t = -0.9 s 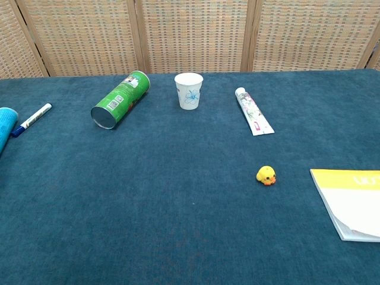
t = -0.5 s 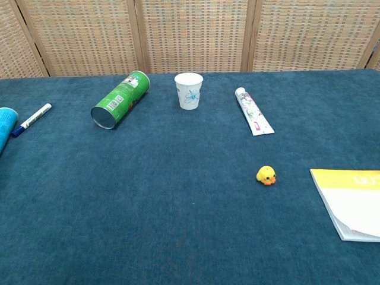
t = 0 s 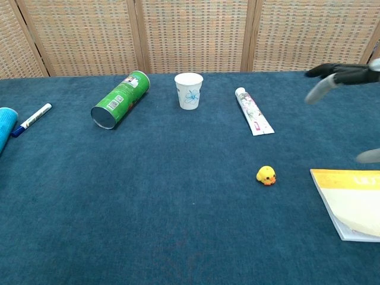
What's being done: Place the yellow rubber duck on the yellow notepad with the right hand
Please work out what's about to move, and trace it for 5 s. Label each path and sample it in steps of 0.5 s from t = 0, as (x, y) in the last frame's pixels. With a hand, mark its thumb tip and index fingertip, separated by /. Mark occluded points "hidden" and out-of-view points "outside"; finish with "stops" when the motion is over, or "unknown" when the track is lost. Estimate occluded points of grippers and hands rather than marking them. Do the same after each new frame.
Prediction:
yellow rubber duck: (266, 176) (266, 176) (266, 176) (266, 176) (266, 174) (339, 136) hidden hidden hidden hidden hidden
silver robot hand: (358, 159)/(308, 102) (277, 163)/(251, 137) (273, 181)/(256, 163) (271, 181)/(258, 167) (271, 180)/(259, 167) (347, 143)/(331, 128) outside outside outside outside outside

